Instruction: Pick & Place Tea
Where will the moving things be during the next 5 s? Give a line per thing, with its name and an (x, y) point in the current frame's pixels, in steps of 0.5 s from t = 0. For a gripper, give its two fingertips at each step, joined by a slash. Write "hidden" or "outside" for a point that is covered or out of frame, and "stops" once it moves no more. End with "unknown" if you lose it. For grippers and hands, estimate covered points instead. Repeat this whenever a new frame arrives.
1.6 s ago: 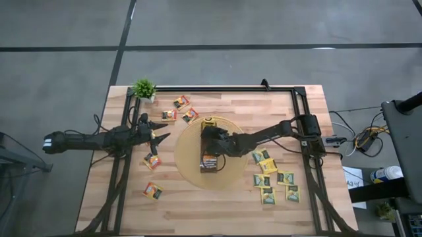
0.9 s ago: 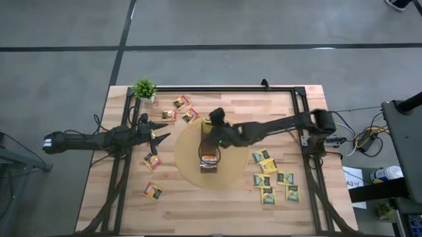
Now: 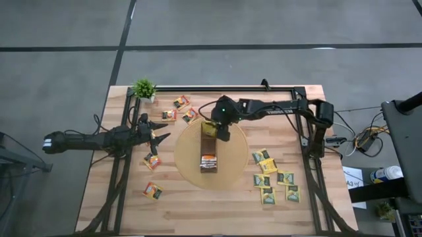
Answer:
robot's right gripper: (213, 127)/(213, 122) (216, 127)/(216, 122) (214, 128)/(214, 125) (214, 126)/(214, 126) (217, 124)/(217, 124) (214, 123)/(214, 123) (214, 123)/(214, 123) (217, 128)/(217, 123) (230, 139)/(230, 132) (240, 150)/(242, 143) (241, 163)/(243, 156)

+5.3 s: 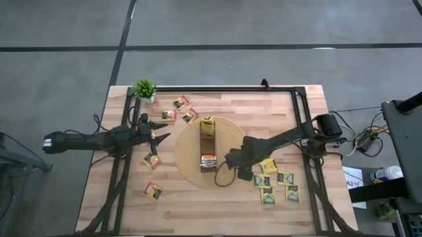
robot's right gripper: (243, 163)/(244, 155) (245, 160)/(247, 152) (261, 134)/(269, 130) (257, 145)/(263, 143) (255, 153)/(262, 151) (257, 159)/(264, 156) (254, 156)/(261, 154) (258, 157)/(259, 157) (251, 150)/(251, 150) (245, 151)/(245, 151) (249, 157)/(249, 155)

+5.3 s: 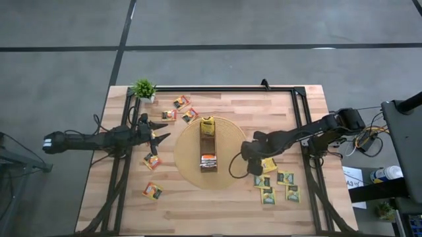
green and yellow tea packet: hidden hidden (255, 144) (233, 129) (219, 122) (210, 120) (205, 122) (205, 124) stops
robot's right gripper: (249, 159)/(250, 152) (254, 161)/(255, 153) (249, 153)/(249, 153) (233, 133)/(233, 133) (215, 129)/(216, 129) (208, 127)/(208, 127) (207, 125)/(207, 125) (207, 129)/(207, 129) (210, 128)/(210, 128) (210, 130)/(211, 125) (211, 131)/(212, 125)

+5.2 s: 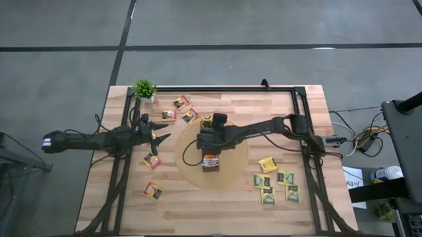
robot's right gripper: (212, 130)/(213, 125) (215, 124)/(216, 120) (213, 132)/(214, 128) (215, 130)/(216, 127) (229, 135)/(229, 132) (238, 143)/(239, 140) (248, 152)/(249, 149) (251, 162)/(253, 160) (261, 171)/(264, 167) (266, 168)/(272, 163) (259, 173)/(265, 168)

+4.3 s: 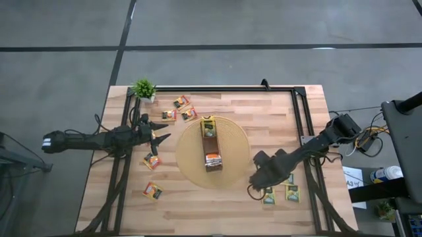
yellow tea packet: hidden hidden hidden hidden (245, 145) (232, 123) (221, 120) (210, 123) (207, 124) stops
robot's right gripper: (263, 170)/(269, 165) (263, 172)/(269, 166) (260, 171)/(263, 168) (260, 169)/(260, 168) (245, 150)/(245, 149) (235, 125)/(235, 125) (220, 123)/(220, 123) (213, 127)/(213, 127) stops

